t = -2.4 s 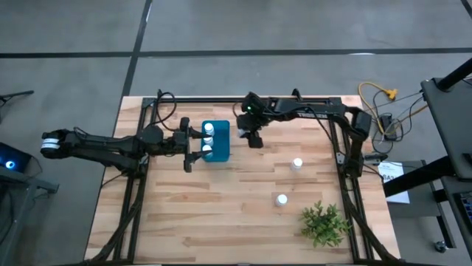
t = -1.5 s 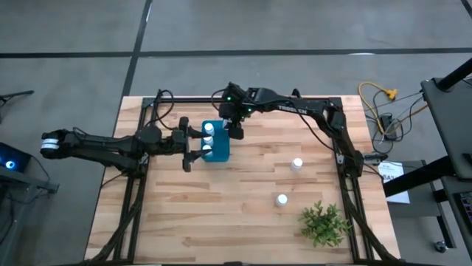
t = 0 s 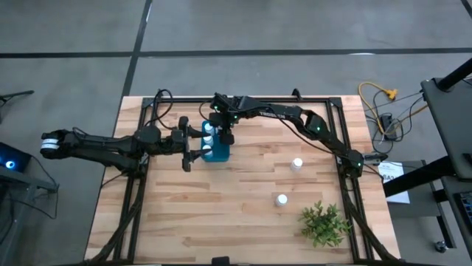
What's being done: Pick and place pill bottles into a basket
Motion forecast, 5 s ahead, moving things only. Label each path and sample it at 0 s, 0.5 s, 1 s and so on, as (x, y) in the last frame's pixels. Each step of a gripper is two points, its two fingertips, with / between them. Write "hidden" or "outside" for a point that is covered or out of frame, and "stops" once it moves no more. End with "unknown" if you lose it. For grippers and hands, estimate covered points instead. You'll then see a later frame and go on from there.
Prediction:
robot's left gripper: (210, 135)/(211, 148) (210, 135)/(211, 148) (210, 135)/(211, 148) (210, 135)/(211, 148) (210, 135)/(211, 148) (210, 135)/(211, 148) (210, 135)/(211, 148) (210, 135)/(211, 148) (205, 135)/(205, 148) (198, 135)/(198, 148) (200, 135)/(200, 148)
robot's right gripper: (217, 134)/(217, 128) (217, 133)/(217, 126) (216, 133)/(217, 126) (216, 133)/(217, 125) (217, 134)/(217, 123) (217, 131)/(217, 121) (228, 148)/(226, 139) (234, 164)/(231, 155) (239, 174)/(236, 164) (254, 170)/(250, 158) (279, 169)/(274, 158)

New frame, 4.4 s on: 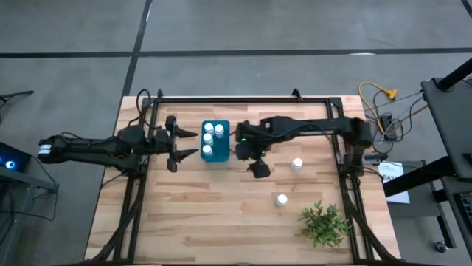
white pill bottle: (296, 165) hidden hidden hidden hidden hidden hidden hidden hidden hidden (260, 150)
robot's right gripper: (247, 170)/(244, 159) (275, 168)/(271, 157) (285, 170)/(281, 159) (291, 172)/(286, 161) (293, 173)/(289, 162) (296, 171)/(292, 161) (296, 170)/(293, 162) (295, 167)/(293, 161) (291, 165)/(289, 159) (277, 159)/(276, 153) (258, 154)/(256, 148)

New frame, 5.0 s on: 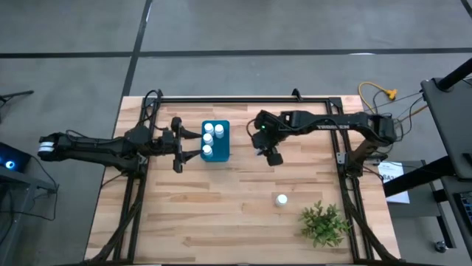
white pill bottle: (260, 150) (247, 140) (239, 134) (225, 128) (222, 133) (220, 136) (218, 136) (219, 138) stops
robot's right gripper: (258, 154)/(256, 148) (244, 145)/(242, 138) (236, 140)/(234, 133) (223, 132)/(222, 126) (220, 135)/(219, 130) (218, 137)/(218, 131) (217, 139)/(217, 133) stops

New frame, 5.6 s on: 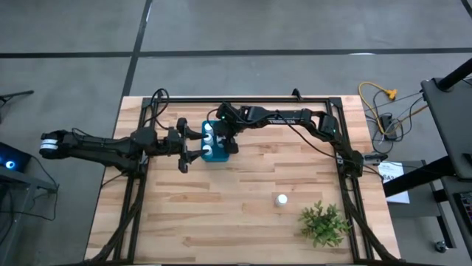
robot's right gripper: (218, 143)/(217, 134) (218, 142)/(216, 134) (219, 152)/(217, 144) (228, 159)/(225, 151) (235, 171)/(231, 163) (239, 179)/(236, 170) (242, 179)/(240, 171) (256, 182)/(253, 173) (268, 200)/(263, 191) (274, 205)/(269, 197) (277, 210)/(272, 202)

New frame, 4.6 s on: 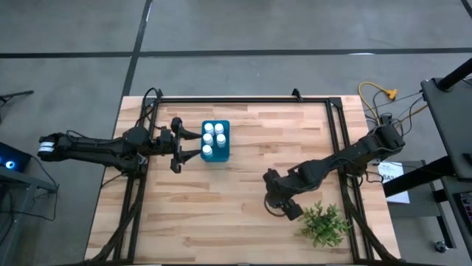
white pill bottle: hidden hidden hidden hidden hidden hidden hidden (249, 169) (241, 157) (229, 143) (222, 141)
robot's right gripper: (275, 207)/(270, 198) (277, 209)/(272, 200) (279, 208)/(274, 199) (281, 207)/(276, 198) (282, 204)/(277, 195) (281, 202)/(278, 196) (274, 190)/(271, 183) (259, 177)/(257, 171) (240, 161)/(238, 154) (231, 146)/(231, 139) (222, 140)/(223, 134)

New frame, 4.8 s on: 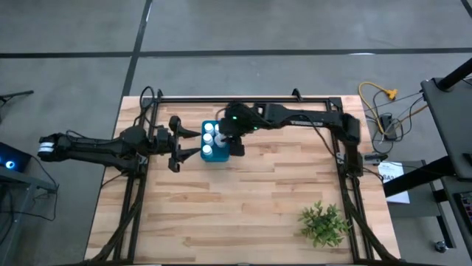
white pill bottle: (221, 140) (222, 144) (221, 150) (220, 151) (220, 151) (221, 151) (221, 151) (221, 151) (221, 151) hidden (221, 151)
robot's left gripper: (200, 134)/(200, 147) (200, 134)/(200, 147) (200, 134)/(200, 147) (201, 135)/(201, 148) (201, 135)/(201, 148) (201, 135)/(201, 148) (201, 135)/(201, 148) (201, 135)/(201, 148) (199, 135)/(198, 148) (193, 135)/(192, 148) (190, 137)/(189, 150)
robot's right gripper: (222, 140)/(222, 134) (222, 144)/(222, 138) (220, 150)/(220, 144) (220, 152)/(220, 146) (222, 154)/(221, 148) (220, 154)/(220, 147) (221, 154)/(220, 147) (220, 154)/(219, 146) (217, 164)/(214, 156) (225, 194)/(218, 187) (228, 206)/(220, 198)

